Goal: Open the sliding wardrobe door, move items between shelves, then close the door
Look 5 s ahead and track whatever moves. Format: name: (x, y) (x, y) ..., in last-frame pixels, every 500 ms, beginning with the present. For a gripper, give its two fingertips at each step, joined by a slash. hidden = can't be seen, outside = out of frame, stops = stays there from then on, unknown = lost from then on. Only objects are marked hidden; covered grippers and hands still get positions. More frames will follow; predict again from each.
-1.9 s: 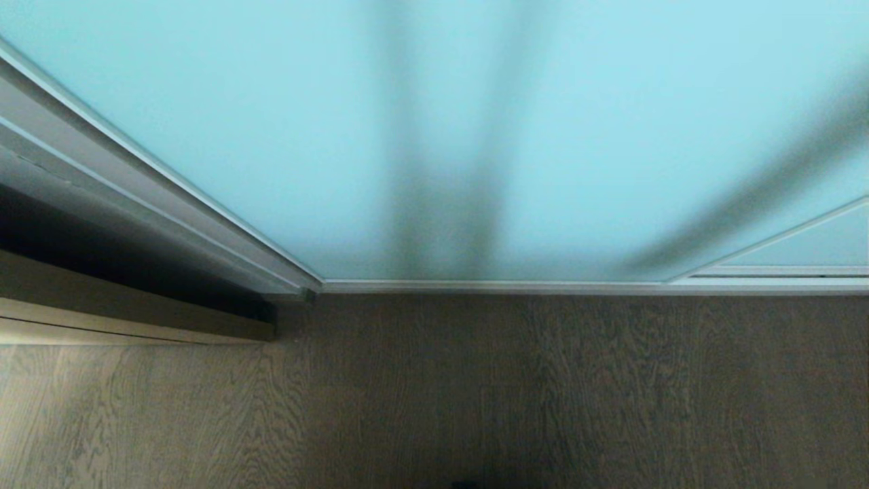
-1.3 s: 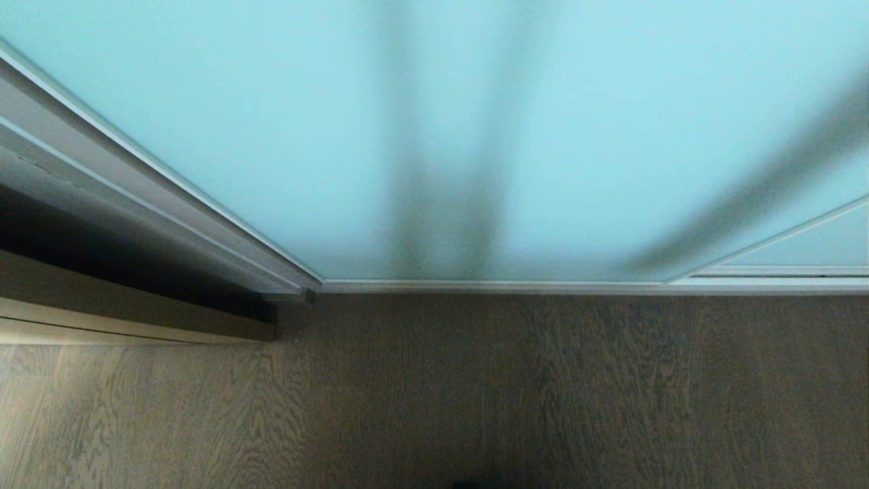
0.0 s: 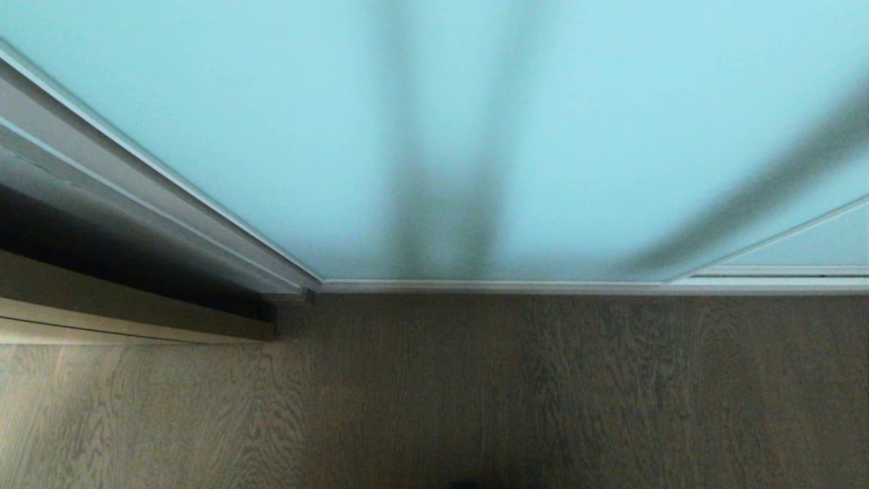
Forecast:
frosted glass sliding wardrobe door: (497, 128) (497, 128) (497, 128) (497, 128) (497, 128) (497, 128) (500, 128) (507, 128) (522, 129) (537, 130) (553, 131)

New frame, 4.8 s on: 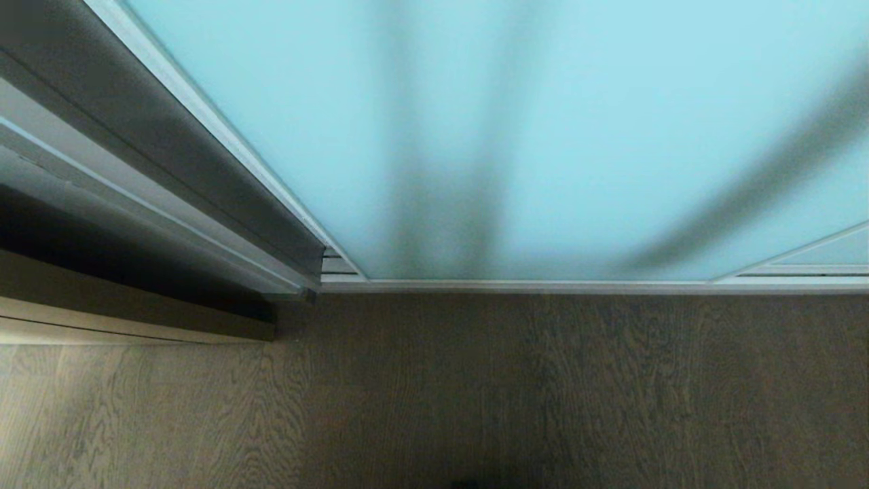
frosted glass sliding wardrobe door: (546, 130) (565, 132) (583, 134) (593, 134) stops

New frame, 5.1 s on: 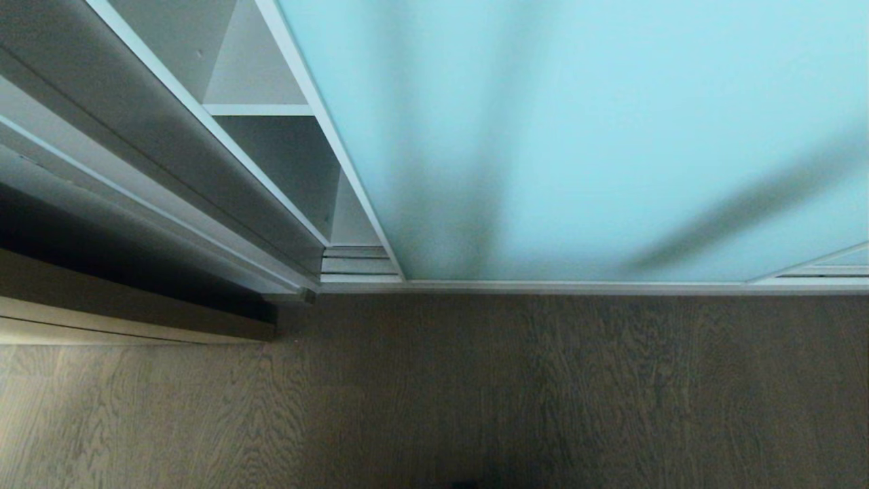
frosted glass sliding wardrobe door: (599, 134) (599, 134) (599, 134) (599, 134) (599, 134) (599, 134) (599, 134) (610, 136) (635, 138) (666, 144) (711, 157)
robot's left gripper: outside outside outside outside (64, 43)/(64, 42) (179, 25)/(180, 25) outside outside outside outside outside

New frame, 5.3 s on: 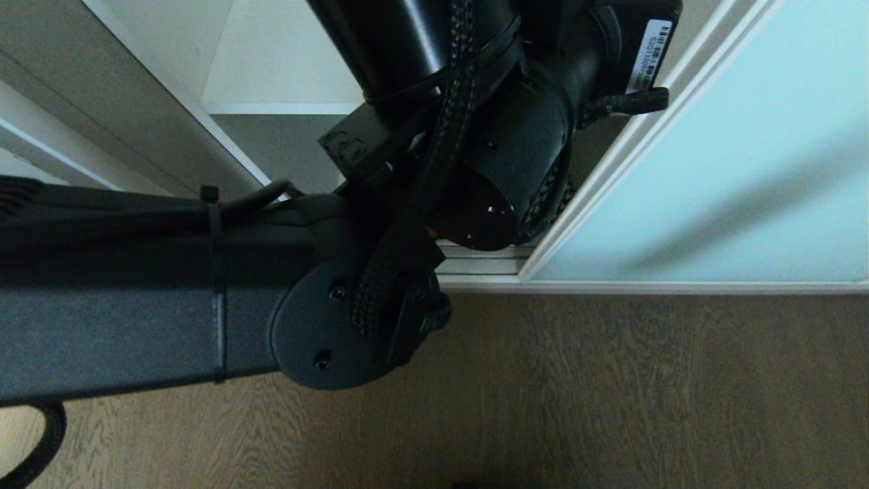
frosted glass sliding wardrobe door: (740, 166) (764, 190) (778, 214) (789, 228) (797, 240) (804, 247) stops
robot's left gripper: outside outside (221, 31)/(223, 31) (6, 87)/(8, 87) outside outside outside outside outside outside outside

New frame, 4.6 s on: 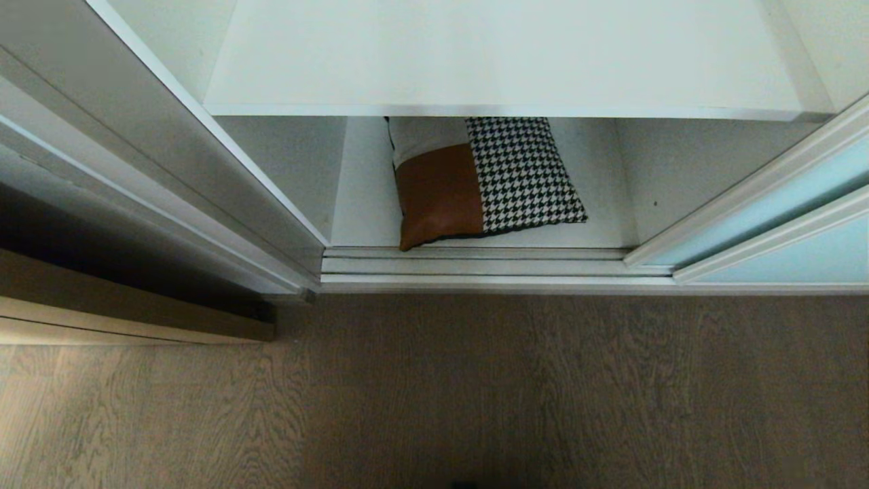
robot's right gripper: outside outside outside outside outside outside outside outside outside (830, 409)/(831, 409) (679, 392)/(681, 392)

